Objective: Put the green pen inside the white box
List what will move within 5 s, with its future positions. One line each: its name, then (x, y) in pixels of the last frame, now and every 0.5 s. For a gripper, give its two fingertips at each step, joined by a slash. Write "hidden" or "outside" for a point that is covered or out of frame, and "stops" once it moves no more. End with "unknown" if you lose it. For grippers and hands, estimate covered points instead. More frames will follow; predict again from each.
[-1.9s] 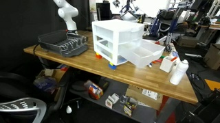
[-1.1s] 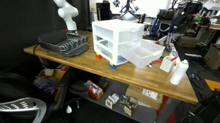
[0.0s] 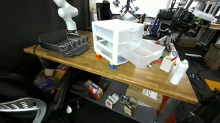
gripper: (178, 37)/(169, 36) (176, 45)/(165, 43) (176, 45)/(165, 42) (172, 48)/(161, 44) (172, 51)/(163, 47) (171, 51)/(162, 47) (162, 51)/(156, 47) (160, 51)/(156, 47) (159, 53)/(156, 49) (159, 53)/(155, 49) (158, 55)/(154, 51)

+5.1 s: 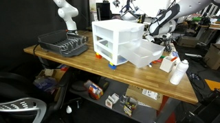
green pen: (159, 57) (159, 57) (159, 57) (160, 57) (162, 56) (165, 54) (165, 50) (164, 46) (164, 41) (166, 47) (166, 47)
gripper: (158, 55)/(154, 51) (158, 55)/(155, 51) (159, 55)/(157, 52) (158, 56)/(157, 53) (158, 55)/(157, 54) (158, 54)/(157, 53) (158, 47)/(158, 47) (159, 43)/(159, 42) (159, 36)/(159, 35) (163, 45)/(163, 44) (163, 44)/(163, 43)

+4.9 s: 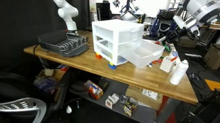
green pen: (166, 47) (165, 46) (167, 47) (169, 47) (170, 49) (170, 51) (171, 54) (168, 58) (167, 60) stops
gripper: (163, 44)/(162, 43) (162, 42)/(162, 41) (167, 39)/(166, 38) (171, 40)/(170, 38) (174, 42)/(172, 41) (173, 45)/(172, 44) (174, 47)/(173, 46) (169, 52)/(168, 51) (173, 56)/(169, 53) (184, 54)/(175, 49) (186, 56)/(176, 50)

